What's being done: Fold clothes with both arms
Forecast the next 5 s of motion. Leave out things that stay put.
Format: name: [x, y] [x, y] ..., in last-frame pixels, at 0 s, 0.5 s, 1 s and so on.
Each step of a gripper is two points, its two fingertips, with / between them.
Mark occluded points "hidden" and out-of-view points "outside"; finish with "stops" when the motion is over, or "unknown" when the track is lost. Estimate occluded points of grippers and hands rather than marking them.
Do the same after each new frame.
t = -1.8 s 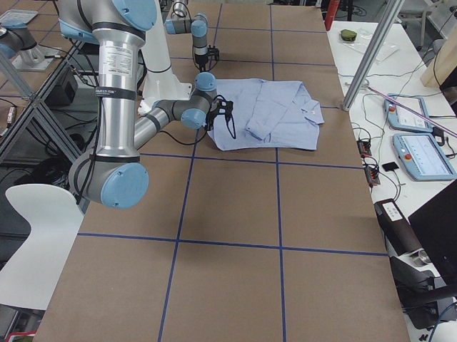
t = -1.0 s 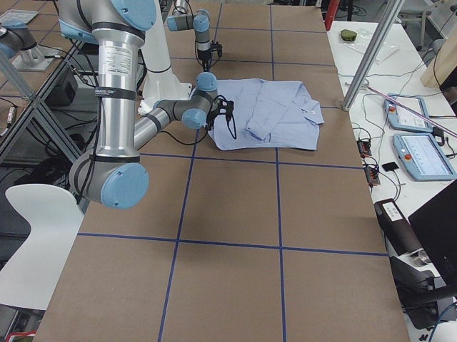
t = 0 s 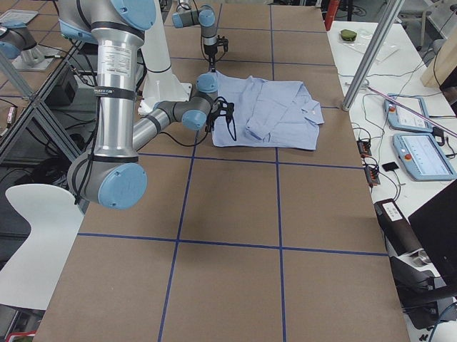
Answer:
light blue shirt: [264, 113] [263, 112] [262, 112] [261, 111] [259, 109] [257, 108] [253, 107] [248, 106] [245, 105] [249, 105] [255, 106]
robot's left gripper: [213, 72]/[213, 72] [210, 70]/[210, 70] [210, 67]/[210, 67] [210, 67]/[210, 67] [209, 64]/[209, 64] [205, 57]/[205, 57] [200, 50]/[200, 50] [193, 46]/[193, 46] [195, 47]/[195, 47] [211, 42]/[211, 42] [230, 47]/[230, 47]
robot's right gripper: [212, 129]/[212, 130] [212, 129]/[212, 130] [211, 130]/[211, 131] [211, 129]/[211, 130] [211, 125]/[211, 126] [204, 117]/[204, 117] [192, 109]/[192, 109] [186, 105]/[186, 105] [194, 108]/[193, 108] [210, 112]/[210, 113] [228, 114]/[228, 114]

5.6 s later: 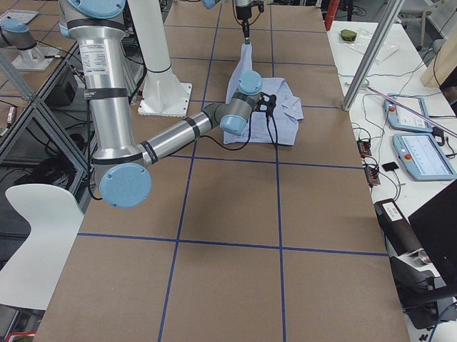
robot's left gripper: [249, 45]/[249, 45] [262, 51]/[262, 51] [270, 57]/[270, 57] [275, 59]/[275, 59] [278, 60]/[278, 60] [280, 62]/[280, 62] [280, 62]/[280, 62] [280, 62]/[280, 62] [280, 62]/[280, 63] [279, 58]/[281, 62] [278, 56]/[280, 60]
robot's right gripper: [250, 114]/[250, 115] [271, 113]/[271, 114] [282, 116]/[282, 117] [286, 121]/[286, 122] [288, 124]/[288, 125] [289, 129]/[288, 129] [289, 129]/[289, 130] [289, 127]/[289, 128] [290, 126]/[287, 135] [284, 120]/[279, 136] [260, 124]/[256, 140]

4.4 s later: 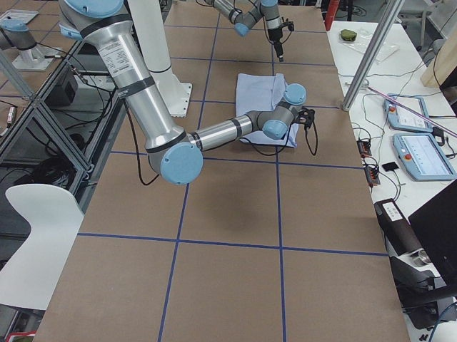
light blue shirt: [267, 110] [267, 110] [267, 110] [267, 110] [267, 110] [267, 110] [267, 110] [267, 110] [267, 110] [260, 113] [247, 116]
robot's right gripper: [288, 120]/[283, 137] [266, 122]/[262, 139] [248, 131]/[244, 146] [243, 135]/[241, 146] [243, 134]/[241, 142] [243, 134]/[241, 141] [243, 136]/[241, 142] [243, 137]/[242, 142] [244, 138]/[244, 139] [230, 131]/[230, 131] [199, 127]/[199, 127]

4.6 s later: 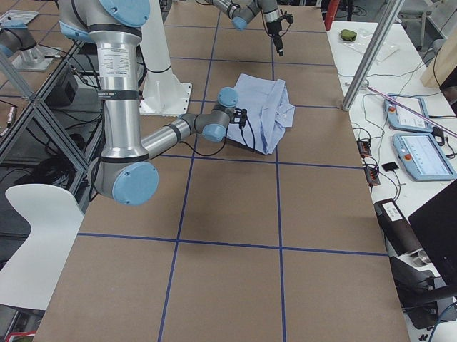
light blue shirt: [257, 113] [243, 118] [228, 122] [214, 127] [214, 127] [215, 127] [215, 127] [215, 127] [216, 126] [219, 125] [221, 124]
robot's left gripper: [279, 54]/[281, 57] [279, 53]/[281, 56] [279, 52]/[281, 55] [276, 50]/[277, 53] [253, 59]/[255, 62] [228, 75]/[233, 80] [218, 82]/[223, 88] [220, 83]/[224, 89] [221, 84]/[224, 89] [222, 86]/[223, 88] [228, 84]/[228, 84]
robot's right gripper: [221, 129]/[221, 130] [192, 126]/[192, 126] [169, 125]/[169, 125] [171, 119]/[167, 126] [200, 109]/[193, 126] [221, 101]/[216, 120] [226, 99]/[222, 118] stops

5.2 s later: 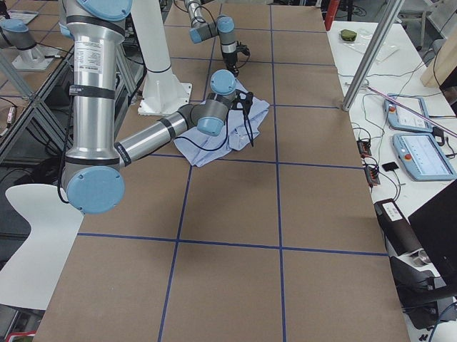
light blue shirt: [222, 123] [237, 118] [251, 113] [255, 112] [259, 112] stops
robot's left gripper: [238, 82]/[238, 82] [265, 81]/[265, 81] [286, 81]/[286, 81] [300, 85]/[300, 85] [305, 86]/[305, 86] [305, 84]/[307, 86] [297, 76]/[300, 80] [282, 63]/[284, 67] [274, 53]/[276, 56] [273, 53]/[275, 57] [271, 55]/[274, 59]
robot's right gripper: [229, 101]/[225, 120] [231, 100]/[226, 120] [231, 99]/[227, 119] [233, 96]/[229, 116] [234, 95]/[230, 115] [237, 99]/[233, 118] [243, 104]/[242, 122] [253, 96]/[255, 110] [262, 98]/[266, 109] [261, 102]/[266, 111] [258, 107]/[263, 114]

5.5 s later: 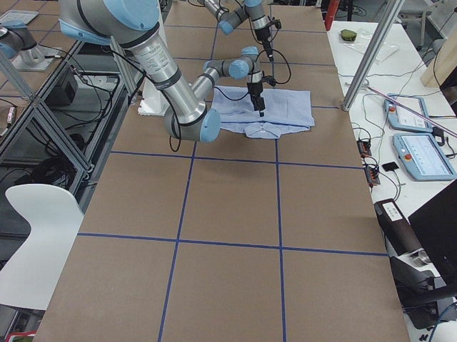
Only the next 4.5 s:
robot's left gripper: [270, 57]/[272, 61] [269, 58]/[271, 62] [269, 58]/[271, 62] [267, 60]/[270, 63] [265, 62]/[268, 65] [265, 62]/[267, 65] [259, 63]/[261, 66] [237, 75]/[239, 79] [221, 85]/[224, 90] [220, 87]/[222, 92]
robot's right gripper: [256, 111]/[261, 116] [254, 113]/[260, 118] [254, 115]/[260, 120] [256, 119]/[263, 123] [257, 131]/[264, 136] [258, 138]/[266, 143] [256, 121]/[263, 130] [245, 104]/[249, 116] [240, 96]/[243, 109] [239, 95]/[241, 108]

